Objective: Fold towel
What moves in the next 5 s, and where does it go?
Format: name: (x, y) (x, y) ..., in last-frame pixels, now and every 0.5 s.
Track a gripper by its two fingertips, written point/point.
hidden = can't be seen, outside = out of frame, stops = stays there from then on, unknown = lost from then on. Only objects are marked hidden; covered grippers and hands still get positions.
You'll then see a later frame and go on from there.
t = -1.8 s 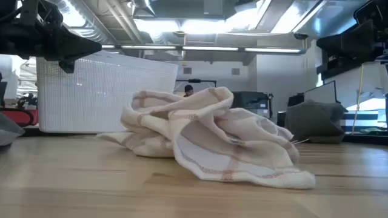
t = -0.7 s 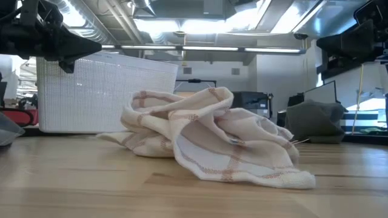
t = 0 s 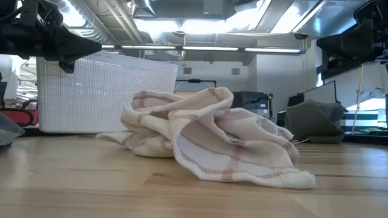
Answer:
white towel with red checks: (207, 138) (207, 138) (207, 138) (207, 138) (207, 138) (207, 138) (207, 138) (207, 137) (209, 133) (212, 127) (214, 121)
robot's left gripper: (101, 47)/(101, 47) (101, 47)/(101, 47) (101, 43)/(101, 43) (97, 24)/(97, 24) outside outside (173, 38)/(170, 33) (156, 100)/(154, 101) (186, 52)/(186, 53) (204, 23)/(204, 23) (208, 19)/(208, 19)
robot's right gripper: (318, 45)/(318, 46) (318, 45)/(318, 46) (318, 45)/(318, 45) (316, 36)/(316, 37) (316, 43)/(316, 43) (316, 24)/(316, 24) outside (255, 29)/(255, 29) (273, 6)/(272, 7) (280, 65)/(275, 70) (246, 119)/(244, 113)

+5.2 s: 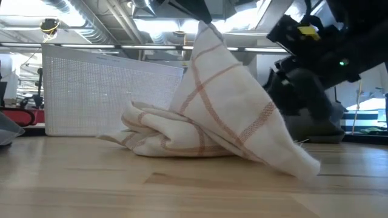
white towel with red checks: (215, 119) (215, 119) (214, 119) (212, 122) (215, 127) (216, 127) (210, 124) (204, 122) (203, 121) (203, 118) (201, 94)
robot's left gripper: (209, 18)/(209, 18) (210, 17)/(210, 17) (209, 17)/(210, 17) (202, 28)/(203, 27) (177, 37)/(177, 22) (206, 100)/(214, 93) (147, 121)/(147, 129) (122, 86)/(124, 89) (134, 135)/(135, 141) (137, 137)/(137, 138) (131, 51)/(131, 51)
robot's right gripper: (239, 111)/(241, 105) (230, 113)/(233, 105) (231, 86)/(232, 85) (253, 32)/(253, 32) (275, 60)/(275, 60) (275, 61)/(275, 61) (275, 62)/(275, 62) (276, 62)/(276, 62) (275, 62)/(275, 62) (276, 60)/(276, 60) (286, 1)/(286, 1)

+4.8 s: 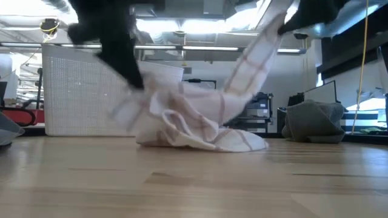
white towel with red checks: (199, 104) (203, 78) (203, 54) (192, 42) (184, 54) (172, 88) (152, 125) (154, 128) (155, 126) (156, 121) (156, 115)
robot's left gripper: (141, 83)/(141, 83) outside outside outside outside (108, 11)/(108, 11) (101, 102)/(99, 102) (39, 116)/(27, 115) (84, 125)/(80, 125) (115, 127)/(112, 129) (103, 88)/(103, 88)
robot's right gripper: (280, 28)/(280, 28) outside outside outside outside (290, 26)/(290, 26) (296, 88)/(296, 88) (295, 87)/(295, 87) (295, 87)/(295, 87) (295, 88)/(295, 88) (284, 47)/(284, 46)

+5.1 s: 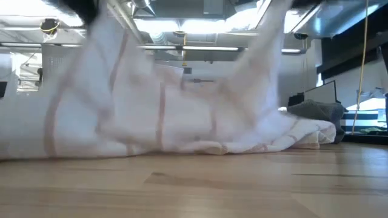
white towel with red checks: (156, 104) (188, 74) (200, 58) (191, 58) (189, 72) (190, 94) (191, 116) (191, 132) (191, 139) (191, 142) (194, 141)
robot's left gripper: (111, 37)/(111, 36) outside outside outside outside outside outside (95, 15)/(95, 15) (69, 35)/(69, 35) outside outside
robot's right gripper: (281, 0)/(281, 0) outside outside outside outside outside outside (281, 45)/(281, 45) (329, 49)/(329, 50) outside outside

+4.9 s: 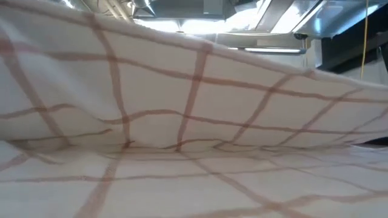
white towel with red checks: (191, 142) (204, 138) (216, 134) (221, 131) (217, 130) (208, 128) (200, 126) (195, 118) (191, 124) (191, 127) (191, 134)
robot's left gripper: outside (40, 16)/(40, 15) (133, 9)/(133, 9) (147, 15)/(148, 15) (146, 26)/(146, 26) outside outside outside outside outside outside
robot's right gripper: outside (348, 31)/(348, 31) (312, 8)/(312, 8) (321, 16)/(321, 16) (307, 17)/(307, 17) (293, 14)/(293, 14) (314, 23)/(314, 23) (371, 13)/(371, 13) outside outside outside

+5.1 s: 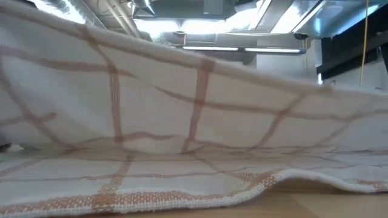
white towel with red checks: (191, 136) (191, 136) (193, 145) (195, 154) (197, 161) (197, 162) (198, 158) (197, 159) (197, 159) (198, 158) (199, 156)
robot's left gripper: outside outside outside (64, 138)/(51, 136) (30, 145)/(16, 151) (122, 99)/(121, 104) (104, 136)/(105, 143) (132, 102)/(132, 105) (127, 120)/(119, 120) (106, 146)/(96, 151) (108, 127)/(98, 128)
robot's right gripper: outside outside outside outside/(379, 92) outside (305, 107)/(300, 102) (314, 154)/(311, 149) (300, 120)/(296, 119) (386, 127)/(357, 129) outside outside/(367, 137)

